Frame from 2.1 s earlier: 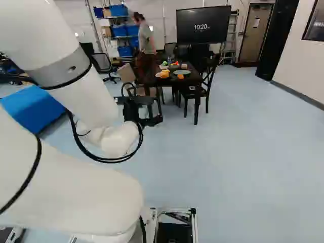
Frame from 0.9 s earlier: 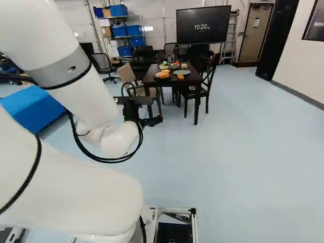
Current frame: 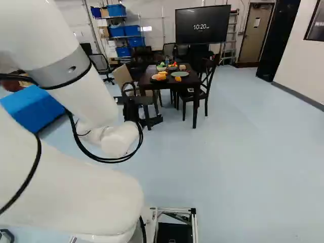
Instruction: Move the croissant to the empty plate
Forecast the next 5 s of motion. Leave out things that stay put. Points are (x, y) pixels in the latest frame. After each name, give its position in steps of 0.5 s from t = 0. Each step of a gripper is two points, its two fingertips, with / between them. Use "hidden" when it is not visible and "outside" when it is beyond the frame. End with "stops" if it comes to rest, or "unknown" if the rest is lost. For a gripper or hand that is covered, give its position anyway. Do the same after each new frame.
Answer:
golden croissant: (178, 79) (175, 81) (171, 84) (166, 87) (162, 92) (158, 98) (155, 103) (152, 110) (150, 116) (149, 122) (148, 123)

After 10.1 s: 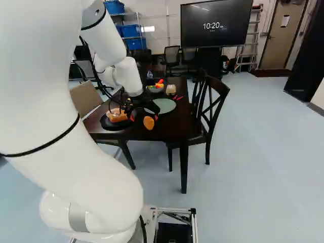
robot's right gripper: (136, 121)/(157, 120) (137, 121)/(158, 120) (137, 120)/(158, 119) (136, 122)/(158, 119) (136, 123)/(157, 118) (136, 124)/(157, 119) (136, 126)/(157, 121) (138, 126)/(156, 122) (140, 126)/(154, 123) stops

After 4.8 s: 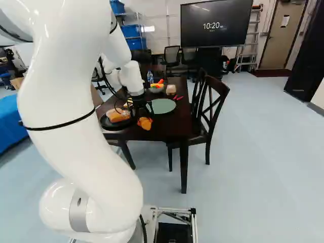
golden croissant: (145, 124) (145, 120) (144, 113) (146, 106) (148, 102) (153, 100) (157, 99) (158, 102) (159, 104) stops
robot's right gripper: (142, 126)/(152, 123) (141, 122)/(152, 120) (141, 115)/(151, 112) (142, 108)/(153, 106) (145, 105)/(155, 103) (149, 101)/(159, 99) (154, 101)/(164, 99) (155, 103)/(165, 102) (156, 106)/(165, 104) (153, 105)/(168, 102) (151, 103)/(169, 100)

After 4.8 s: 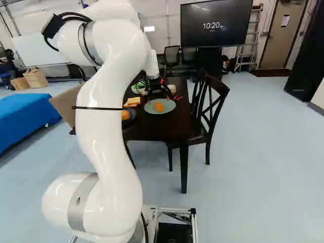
robot's right gripper: (152, 105)/(169, 101) (151, 101)/(168, 97) (150, 97)/(168, 93) (150, 93)/(168, 90) (150, 93)/(168, 90) (149, 94)/(168, 91) (149, 96)/(167, 92) (148, 98)/(166, 95) (146, 102)/(165, 99) (143, 106)/(163, 104) (141, 110)/(162, 110)

